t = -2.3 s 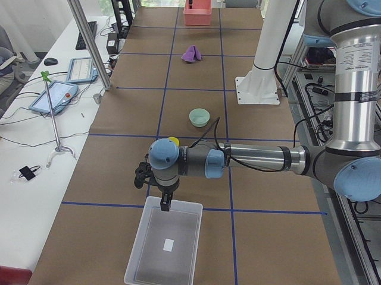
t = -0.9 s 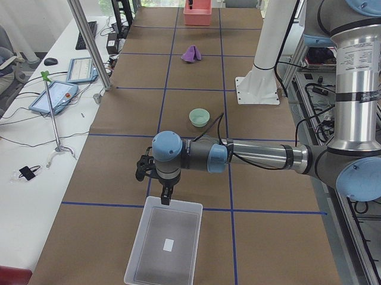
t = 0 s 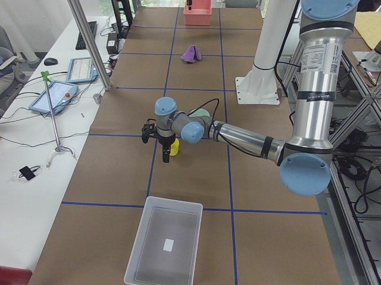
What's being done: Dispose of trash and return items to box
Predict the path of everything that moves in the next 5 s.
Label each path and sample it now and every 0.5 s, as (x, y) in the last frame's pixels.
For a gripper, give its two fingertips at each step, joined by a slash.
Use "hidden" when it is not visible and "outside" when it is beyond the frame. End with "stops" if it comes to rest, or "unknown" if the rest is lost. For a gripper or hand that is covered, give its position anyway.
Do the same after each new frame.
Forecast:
yellow cup: (173, 147) (173, 147) (173, 147) (173, 146) (171, 156) (168, 176) (165, 195) hidden hidden hidden hidden
robot's left gripper: (166, 163)/(168, 148) (169, 156)/(171, 142) (169, 156)/(171, 144) (171, 150)/(171, 148) (170, 144)/(170, 144) (160, 163)/(160, 162) (155, 197)/(155, 197) (166, 227)/(166, 226) (174, 243)/(174, 242) (178, 245)/(178, 244) (173, 243)/(174, 232)
robot's right gripper: (191, 10)/(189, 5) (191, 11)/(190, 6) (192, 12)/(190, 7) (192, 13)/(191, 8) (192, 13)/(190, 8) (191, 13)/(189, 9) (190, 15)/(188, 10) (190, 16)/(188, 11) (189, 16)/(187, 12) (189, 18)/(188, 13) (190, 20)/(189, 15)

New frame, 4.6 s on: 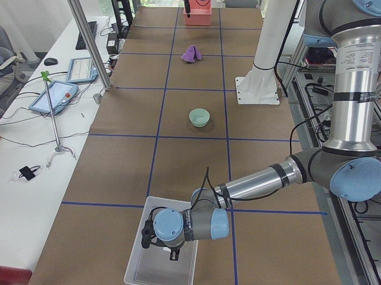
purple cloth: (191, 54) (191, 54) (191, 54) (191, 54) (191, 54) (190, 45) (189, 24) (189, 12) (193, 12) (198, 12) (199, 12)
robot's left gripper: (178, 245)/(178, 244) (171, 240)/(173, 227) (167, 195)/(170, 173) (177, 159)/(178, 141) (184, 143)/(183, 127) (190, 129)/(189, 115) (195, 125)/(193, 114) (193, 127)/(191, 116) (193, 128)/(191, 117) (194, 129)/(193, 120) (195, 127)/(194, 120)
robot's right gripper: (189, 18)/(188, 13) (190, 21)/(189, 16) (190, 35)/(190, 30) (195, 48)/(195, 42) (197, 51)/(196, 48) (191, 39)/(191, 39) (189, 17)/(189, 16) outside outside outside outside

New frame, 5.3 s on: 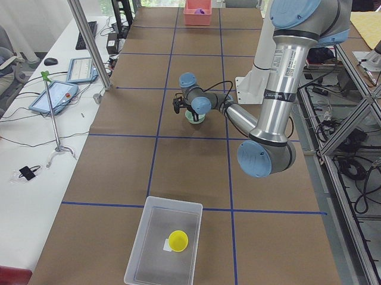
light green bowl: (195, 116) (187, 141) (180, 166) (172, 189) (167, 201) (161, 212) (158, 218) (158, 220) (159, 222) (160, 224) (162, 227)
robot's left gripper: (197, 122)/(196, 121) (190, 124)/(190, 124) (176, 159)/(176, 158) (165, 201)/(165, 201) (159, 219)/(160, 219) (153, 227)/(153, 226) (155, 230)/(155, 230) (155, 229)/(155, 229) (153, 232)/(153, 231) (144, 229)/(149, 211) (145, 195)/(150, 175)
robot's right gripper: outside outside outside outside (185, 5)/outside (185, 8)/(185, 3) (185, 10)/(185, 5) (184, 17)/(185, 12) (185, 20)/(185, 15) stops

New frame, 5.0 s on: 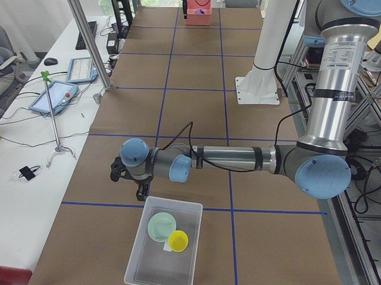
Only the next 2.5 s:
robot's left gripper: (145, 195)/(150, 175) (164, 155)/(168, 138) (176, 149)/(182, 134) (178, 153)/(185, 138) (171, 173)/(179, 156) (172, 179)/(179, 162)
robot's right gripper: (186, 20)/(186, 15) (188, 18)/(188, 13) (189, 17)/(189, 11) (190, 17)/(190, 10) (190, 13)/(189, 7) (191, 12)/(190, 6)

